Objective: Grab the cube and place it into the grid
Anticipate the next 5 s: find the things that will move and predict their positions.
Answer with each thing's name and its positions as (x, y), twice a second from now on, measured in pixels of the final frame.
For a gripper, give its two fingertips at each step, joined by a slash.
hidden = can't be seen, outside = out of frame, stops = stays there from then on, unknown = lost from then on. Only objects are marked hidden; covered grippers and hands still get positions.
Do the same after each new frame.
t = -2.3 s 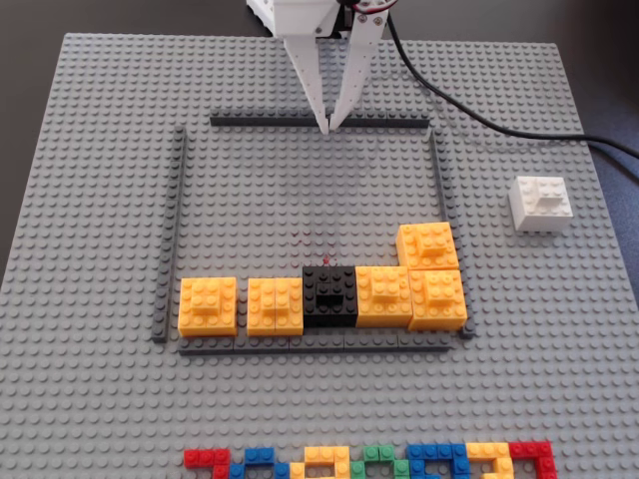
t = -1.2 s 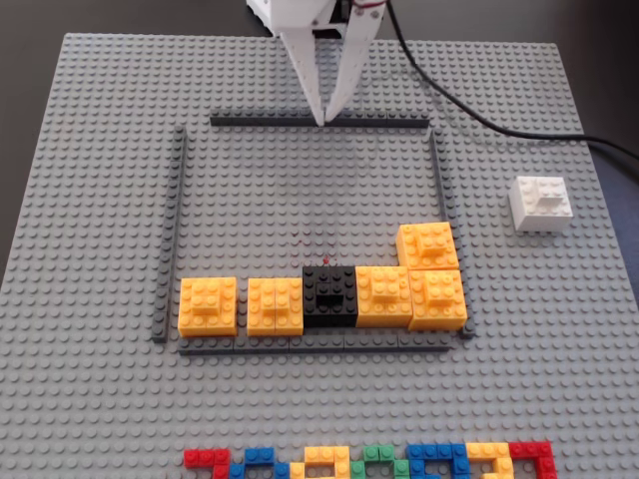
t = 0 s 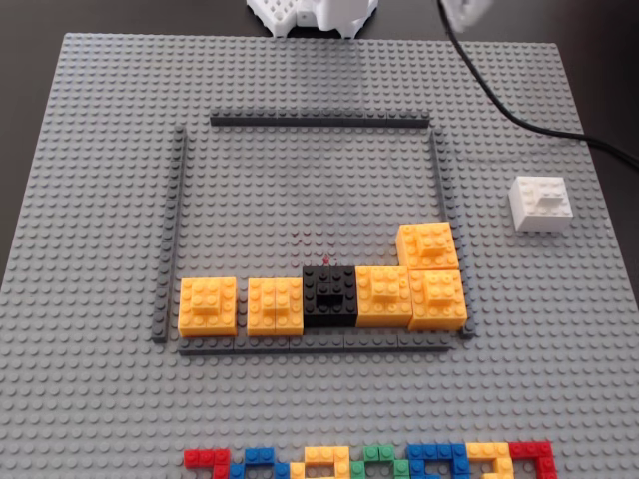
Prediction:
white lego cube: (540, 204) (540, 204) (540, 204) (540, 204) (540, 204) (541, 204) (543, 204) (545, 205) (545, 206) (538, 197) (530, 128)
white robot gripper: (457, 30)/(466, 25) (491, 84)/(528, 82) (525, 138)/(590, 140) (534, 161)/(613, 158) (530, 186)/(604, 183) (535, 191)/(609, 188) (538, 196)/(608, 193) (539, 199)/(592, 197) (538, 199)/(576, 196) (530, 189)/(563, 184) (519, 115)/(557, 109)

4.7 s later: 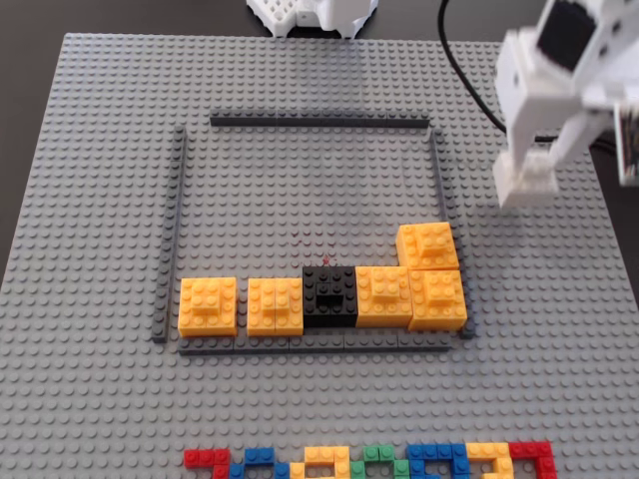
white lego cube: (525, 178) (507, 110) (399, 124) (359, 191) (359, 224) (372, 242) (377, 250) (378, 254) stops
white robot gripper: (517, 170)/(552, 166) (494, 96)/(534, 90) (381, 106)/(425, 104) (341, 174)/(383, 174) (342, 211)/(383, 209) (356, 233)/(395, 229) (361, 242)/(400, 238) (362, 247)/(402, 243) (356, 250)/(411, 247) (347, 255)/(419, 251) (349, 253)/(418, 250)

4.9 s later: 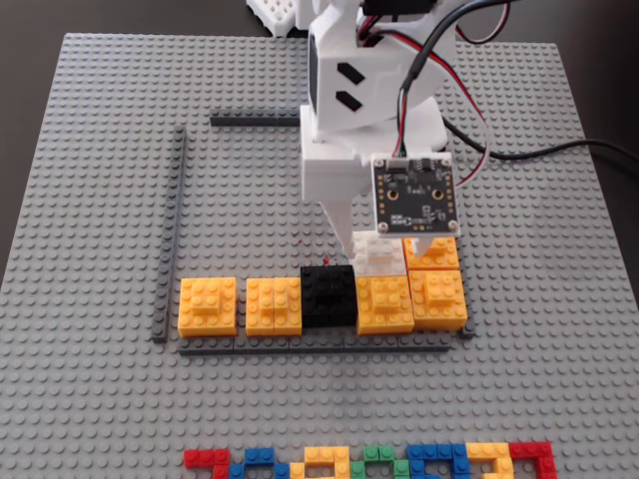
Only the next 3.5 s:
white robot gripper: (349, 257)/(418, 254) (348, 235)/(418, 234) (353, 114)/(401, 110) outside outside outside (332, 141)/(339, 137) (332, 140)/(339, 136)

